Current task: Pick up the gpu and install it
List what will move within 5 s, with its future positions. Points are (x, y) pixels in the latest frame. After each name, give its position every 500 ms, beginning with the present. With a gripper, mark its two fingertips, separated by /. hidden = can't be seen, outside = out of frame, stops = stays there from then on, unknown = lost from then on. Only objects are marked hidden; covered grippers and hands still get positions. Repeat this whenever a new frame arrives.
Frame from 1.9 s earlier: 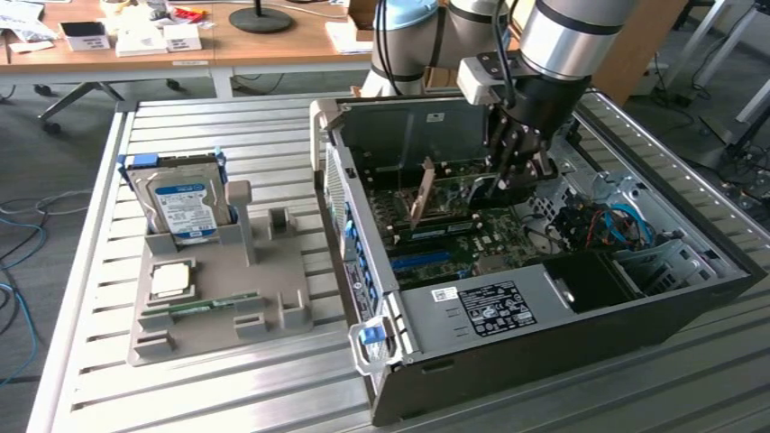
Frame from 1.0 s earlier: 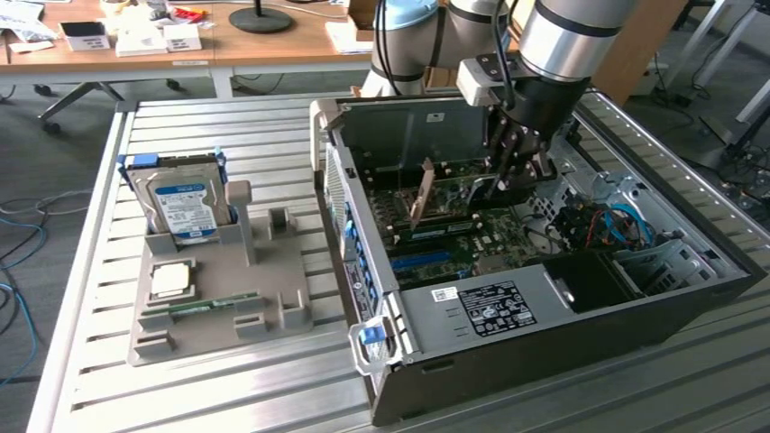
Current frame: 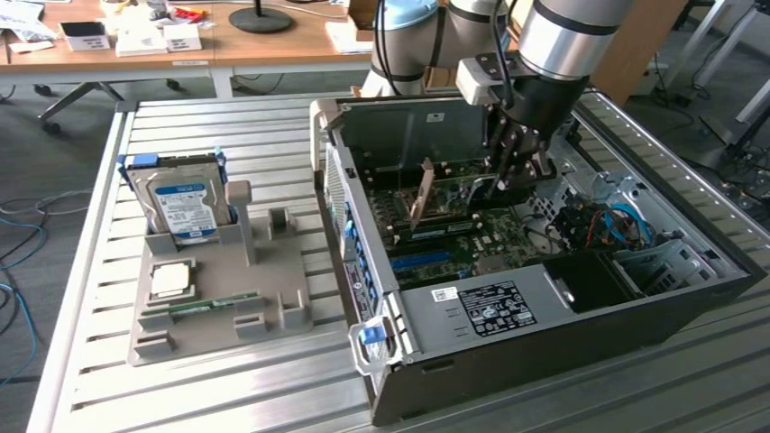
graphics card with metal bracket: (474, 195) (472, 197) (469, 200) (467, 202) (466, 203) (465, 204) (465, 205) (463, 207) (462, 208) stops
gripper: (490, 185)/(495, 195) (489, 186)/(494, 196) (486, 189)/(491, 199) (484, 192)/(490, 202) (484, 192)/(489, 202) (483, 195)/(488, 205) (482, 196)/(488, 206) (482, 196)/(488, 206) (481, 196)/(486, 206) stops

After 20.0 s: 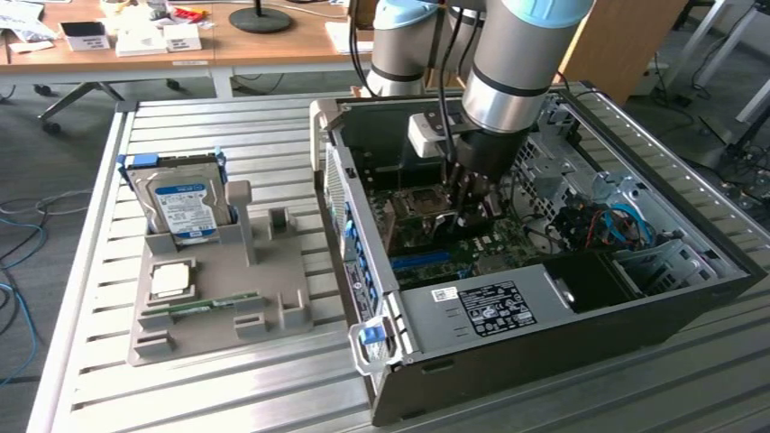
graphics card with metal bracket: (433, 230) (432, 231) (431, 231) (430, 232) (428, 234) (426, 235) (424, 236) (423, 238) stops
gripper: (453, 220)/(458, 230) (452, 221)/(457, 231) (452, 222)/(457, 232) (450, 223)/(455, 233) (448, 223)/(453, 233) (447, 226)/(452, 235) (445, 228)/(450, 238) (443, 229)/(448, 239) stops

